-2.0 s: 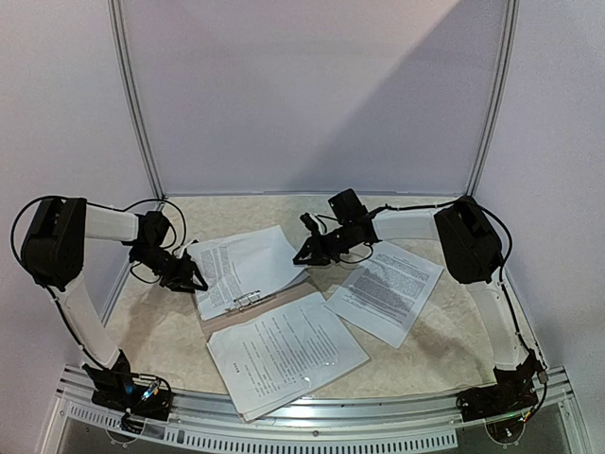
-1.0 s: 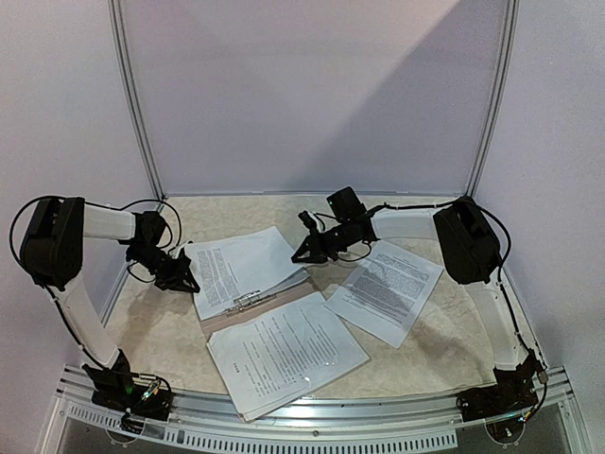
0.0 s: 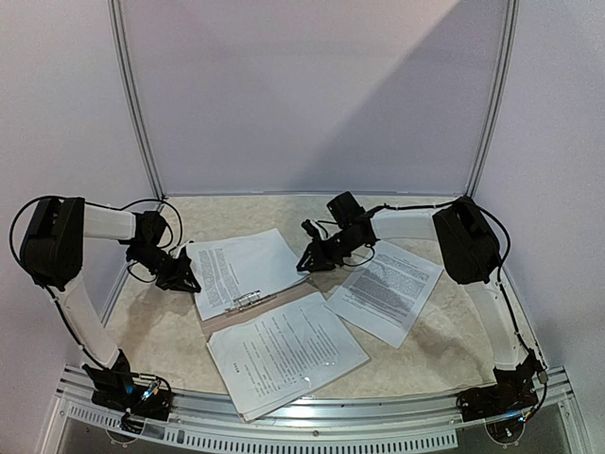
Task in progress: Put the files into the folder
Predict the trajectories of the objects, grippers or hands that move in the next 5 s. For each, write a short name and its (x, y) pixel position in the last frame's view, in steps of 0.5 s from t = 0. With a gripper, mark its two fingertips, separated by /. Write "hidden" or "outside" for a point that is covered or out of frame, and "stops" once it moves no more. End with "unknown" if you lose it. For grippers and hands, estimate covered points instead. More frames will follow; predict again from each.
fully printed paper sheet: (387, 290) (387, 290) (387, 290) (387, 290) (387, 290) (387, 290) (385, 290) (381, 288) (368, 260) (335, 204) (305, 239)
robot's left gripper: (199, 290)/(200, 290) (198, 291)/(199, 290) (188, 292)/(198, 290) (177, 289)/(192, 285) (168, 267)/(182, 265) (211, 231)/(224, 235) (216, 240)/(228, 244) (216, 241)/(228, 245) (218, 216)/(228, 224) (225, 139)/(226, 171) (257, 173)/(254, 199)
robot's right gripper: (297, 270)/(302, 271) (299, 271)/(303, 272) (299, 270)/(304, 271) (301, 251)/(309, 252) (348, 244)/(360, 247) (430, 271)/(445, 282) (428, 258)/(438, 272) (421, 261)/(423, 268) (380, 192)/(381, 192) (312, 168)/(312, 168) (293, 187)/(293, 186)

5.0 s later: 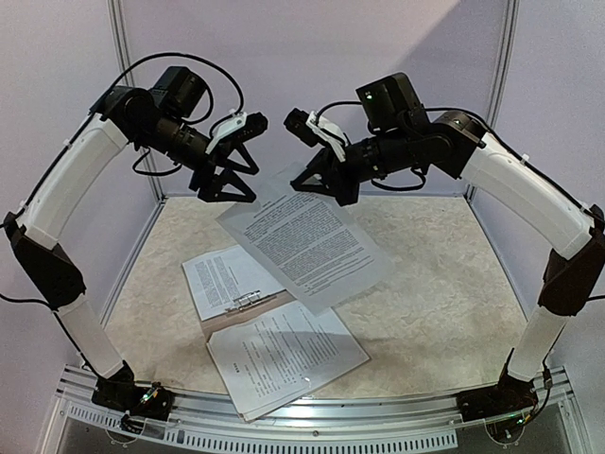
fully printed paper sheet: (304, 239) (296, 226) (279, 176) (266, 137) (256, 135) (249, 171) (246, 215) (246, 246) (245, 261) stops
robot's left gripper: (257, 173)/(254, 199) (262, 206)/(262, 206) (237, 152)/(237, 152) (218, 122)/(218, 122) (212, 120)/(212, 120) (209, 169)/(209, 169) (203, 226)/(203, 226) (208, 257)/(208, 257) (209, 277)/(209, 277) (208, 279)/(208, 279) (207, 274)/(207, 274)
robot's right gripper: (293, 187)/(293, 186) (289, 181)/(289, 181) (346, 181)/(369, 166) (344, 168)/(357, 160) (316, 159)/(319, 158) (305, 163)/(305, 163) (293, 216)/(293, 216) (291, 239)/(291, 239) (289, 244)/(291, 245) (287, 244)/(290, 246) (287, 258)/(291, 261)

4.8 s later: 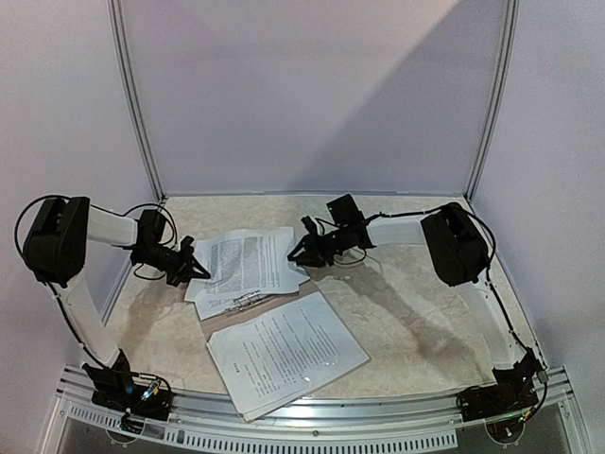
robot's left gripper: (208, 276)/(208, 276) (207, 272)/(207, 272) (202, 275)/(206, 270) (199, 282)/(199, 282) (200, 291)/(201, 291) (201, 292)/(201, 291) (195, 295)/(204, 288) (187, 294)/(201, 285) (182, 290)/(200, 279) (173, 283)/(177, 281) (173, 290)/(176, 289)
robot's right gripper: (289, 258)/(294, 262) (284, 257)/(285, 259) (289, 264)/(289, 264) (289, 250)/(290, 250) (289, 252)/(289, 252) (291, 256)/(291, 257) (291, 256)/(294, 257) (293, 257)/(299, 259) (296, 251)/(304, 254) (302, 253)/(305, 254) (297, 254)/(300, 255)

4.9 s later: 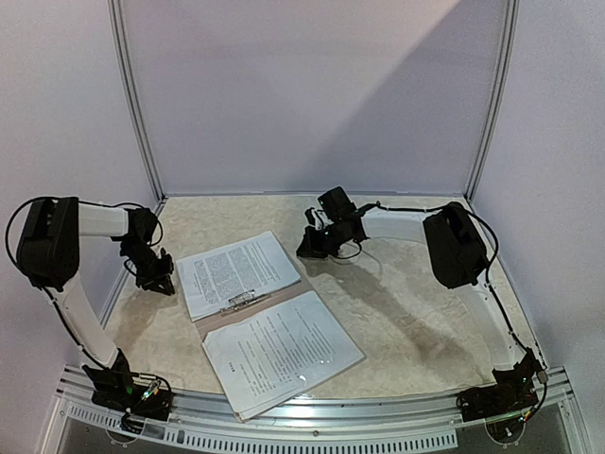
robot's left gripper: (170, 293)/(174, 292) (182, 288)/(184, 287) (183, 289)/(185, 288) (183, 291)/(184, 290) (185, 295)/(185, 295) (173, 260)/(175, 260) (192, 233)/(197, 234) (196, 253)/(198, 254) (194, 256)/(196, 258) (195, 251)/(198, 254) (191, 227)/(199, 233)
robot's right gripper: (298, 254)/(301, 255) (297, 255)/(299, 255) (296, 258)/(297, 259) (293, 261)/(294, 261) (294, 262)/(294, 262) (301, 259)/(302, 259) (304, 259)/(305, 260) (305, 262)/(306, 262) (305, 260)/(307, 261) (304, 261)/(306, 262) (278, 251)/(283, 250)

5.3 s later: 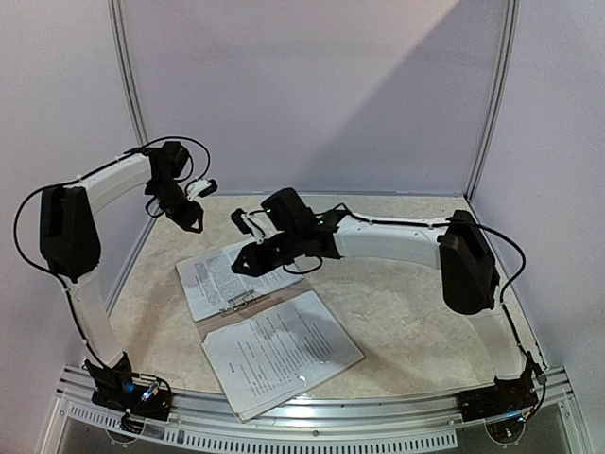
fully printed paper sheet: (240, 274) (240, 274) (245, 268) (245, 268) (245, 268) (246, 268) (250, 267) stops
robot's left gripper: (191, 225)/(201, 231) (194, 240)/(203, 246) (201, 255)/(207, 259) (215, 292)/(216, 302) (221, 301)/(221, 305) (221, 304)/(221, 306) (225, 298)/(225, 299) (237, 291)/(237, 292) (255, 282)/(255, 284) (246, 263)/(248, 268) (232, 267)/(236, 272)
robot's right gripper: (235, 268)/(240, 267) (237, 296)/(241, 294) (246, 296)/(249, 294) (261, 273)/(265, 272) (297, 271)/(301, 272) (309, 273)/(313, 274) (313, 278)/(318, 279) (313, 282)/(318, 282) (312, 281)/(317, 281) (304, 270)/(313, 272) (254, 261)/(262, 261)

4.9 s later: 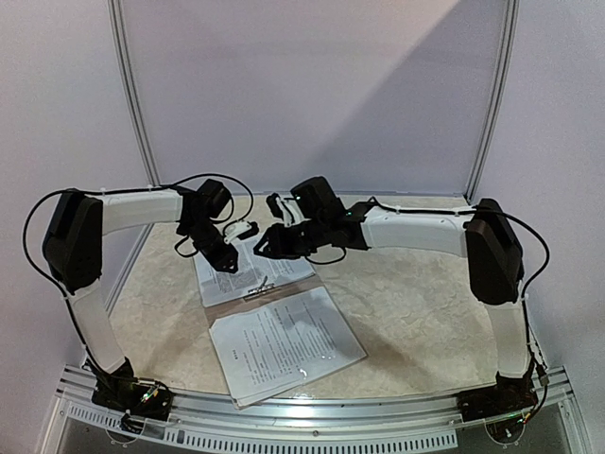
robot's left gripper: (231, 266)/(236, 271) (231, 272)/(237, 278) (226, 253)/(233, 260) (213, 231)/(222, 237) (216, 224)/(224, 229) (214, 238)/(221, 243) (216, 240)/(222, 245) (214, 242)/(220, 248) stops
robot's right gripper: (256, 251)/(265, 252) (263, 275)/(270, 275) (264, 276)/(271, 276) (264, 276)/(273, 275) (266, 277)/(274, 276) (267, 277)/(275, 276) (267, 277)/(275, 276) (263, 277)/(274, 276) (261, 283)/(271, 282) (254, 282)/(260, 281) (254, 285)/(265, 283)

